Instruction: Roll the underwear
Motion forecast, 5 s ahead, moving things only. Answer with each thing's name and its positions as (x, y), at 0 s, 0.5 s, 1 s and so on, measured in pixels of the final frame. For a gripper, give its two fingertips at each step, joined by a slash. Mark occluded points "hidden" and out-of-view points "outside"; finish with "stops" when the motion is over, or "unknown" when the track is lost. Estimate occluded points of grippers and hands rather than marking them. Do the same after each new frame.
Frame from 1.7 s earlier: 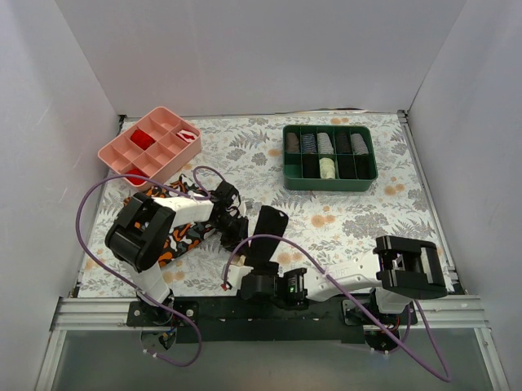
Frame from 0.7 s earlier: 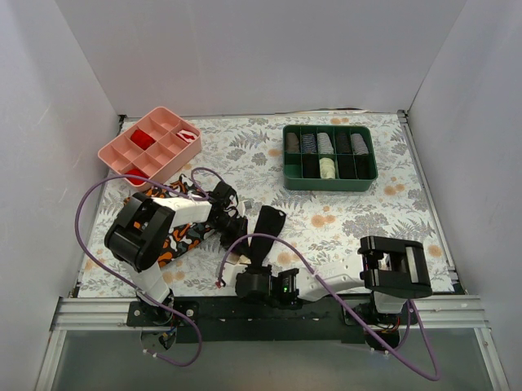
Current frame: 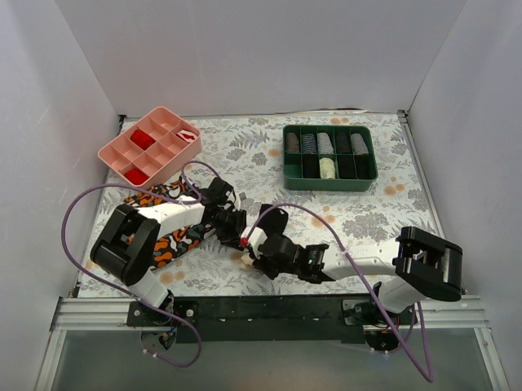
black underwear with cream waistband: (266, 234) (268, 234) (269, 235) (269, 235) (270, 235) (273, 235) (278, 237) (284, 238) stops
robot's left gripper: (243, 249)/(250, 248) (235, 244)/(246, 243) (239, 245)/(250, 242) (245, 257)/(255, 255) (252, 255)/(261, 254) (259, 252)/(262, 252) (265, 251)/(268, 251) (271, 249)/(274, 248) (265, 255)/(268, 255) stops
robot's right gripper: (256, 265)/(256, 265) (258, 261)/(258, 261) (268, 253)/(268, 253) (268, 253)/(268, 253) (269, 252)/(269, 252) (270, 251)/(270, 251) (278, 243)/(289, 240) (279, 261)/(291, 247) (273, 266)/(282, 249) (264, 269)/(273, 251) (269, 270)/(276, 258)

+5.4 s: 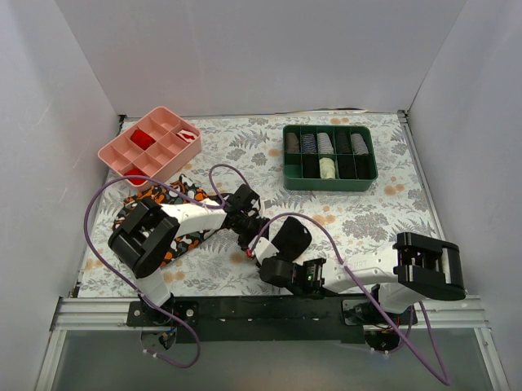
black underwear with cream waistband: (287, 242) (295, 253) (296, 255) (272, 251) (248, 253) (256, 252) (261, 251) (264, 251) (264, 251) (269, 251) (272, 247)
robot's left gripper: (263, 257)/(270, 256) (252, 235)/(268, 234) (256, 240)/(270, 238) (243, 228)/(258, 224) (218, 227)/(235, 219) (228, 243)/(242, 237) (237, 255)/(249, 251) (244, 260)/(255, 257) (251, 259)/(253, 258) stops
robot's right gripper: (270, 267)/(273, 264) (275, 273)/(278, 270) (289, 268)/(291, 267) (265, 262)/(267, 261) (243, 273)/(245, 271) (253, 272)/(255, 271) (256, 266)/(258, 266) (257, 266)/(259, 266) (257, 266)/(259, 267) (255, 269)/(270, 260) (254, 265)/(269, 249)

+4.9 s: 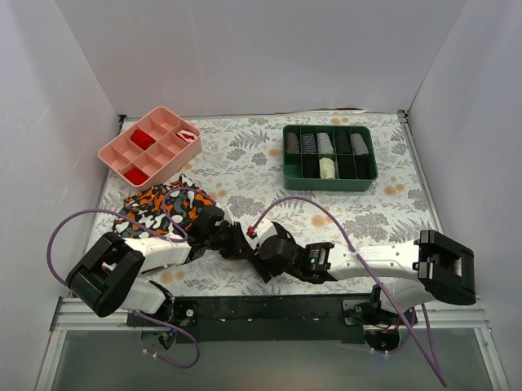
robot's left gripper: (253, 256)/(256, 255) (254, 255)/(256, 254) (251, 255)/(256, 254) (245, 241)/(258, 238) (249, 248)/(262, 246) (255, 249)/(268, 247) (264, 247)/(272, 245) (268, 248)/(269, 247) (266, 247)/(269, 247) stops
robot's right gripper: (258, 267)/(273, 251) (257, 266)/(266, 255) (262, 262)/(262, 262) (274, 258)/(274, 258) (279, 255)/(279, 255) (280, 256)/(280, 256) (280, 256)/(280, 256) (279, 255)/(280, 255) (286, 250)/(301, 240) (271, 264)/(285, 244) (270, 265)/(280, 249)

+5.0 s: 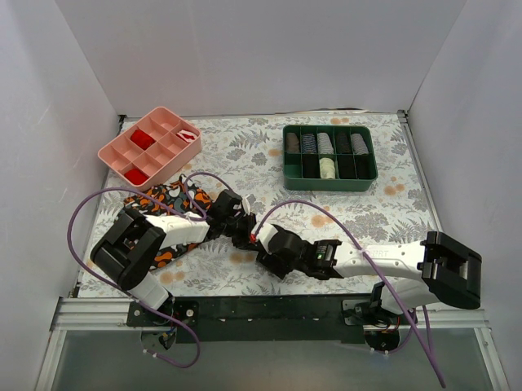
robot's left gripper: (264, 250)/(266, 249) (263, 250)/(266, 249) (257, 241)/(270, 239) (253, 249)/(266, 248) (257, 248)/(270, 245) (259, 250)/(271, 247) (267, 250)/(270, 249) stops
robot's right gripper: (271, 265)/(280, 249) (273, 258)/(273, 258) (275, 255)/(275, 255) (279, 254)/(279, 254) (280, 256)/(280, 256) (280, 256)/(280, 256) (280, 256)/(280, 256) (288, 249)/(301, 242) (278, 265)/(292, 249) (271, 267)/(284, 249) (275, 263)/(282, 254)

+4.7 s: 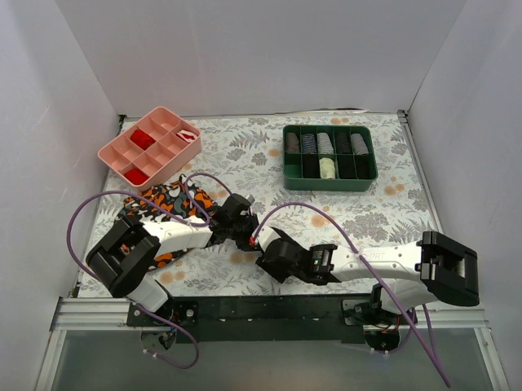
robot's left gripper: (266, 249)/(269, 248) (266, 249)/(269, 248) (259, 241)/(270, 238) (252, 245)/(265, 242) (255, 248)/(269, 245) (258, 247)/(271, 243) (265, 245)/(268, 244) (267, 246)/(269, 245) (266, 248)/(269, 247) (266, 248)/(269, 247) (252, 245)/(268, 240)
robot's right gripper: (273, 267)/(284, 251) (276, 261)/(279, 258) (277, 258)/(278, 257) (277, 256)/(278, 256) (277, 256)/(277, 255) (277, 258)/(277, 257) (275, 261)/(277, 261) (283, 256)/(292, 248) (270, 269)/(280, 256) (277, 263)/(278, 262) (279, 263)/(280, 263)

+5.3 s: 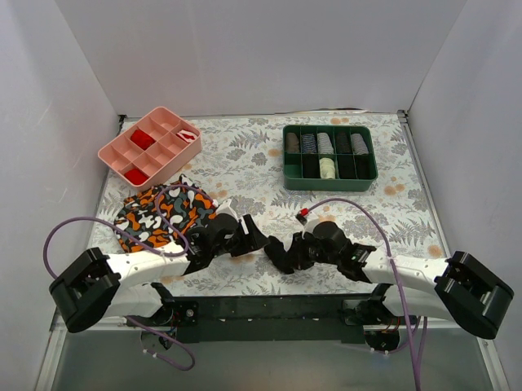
black underwear with cream waistband: (278, 255) (280, 255) (279, 256) (280, 256) (279, 258) (279, 261) (280, 261) (280, 261) (281, 261) (293, 245) (313, 195)
robot's left gripper: (253, 244)/(268, 240) (259, 248)/(274, 245) (264, 249)/(280, 246) (275, 247)/(279, 246) (271, 251)/(276, 250) (271, 255)/(276, 254) (271, 255)/(276, 254) (272, 255)/(276, 254) (272, 255)/(277, 254) (250, 235)/(268, 228) (242, 226)/(261, 220)
robot's right gripper: (281, 260)/(282, 260) (282, 261)/(282, 260) (281, 261)/(281, 261) (281, 262)/(282, 262) (283, 258)/(295, 251) (279, 275)/(294, 260) (276, 275)/(292, 261) (274, 274)/(289, 262) (277, 271)/(285, 266) (295, 253)/(301, 250) (316, 203)/(322, 201)

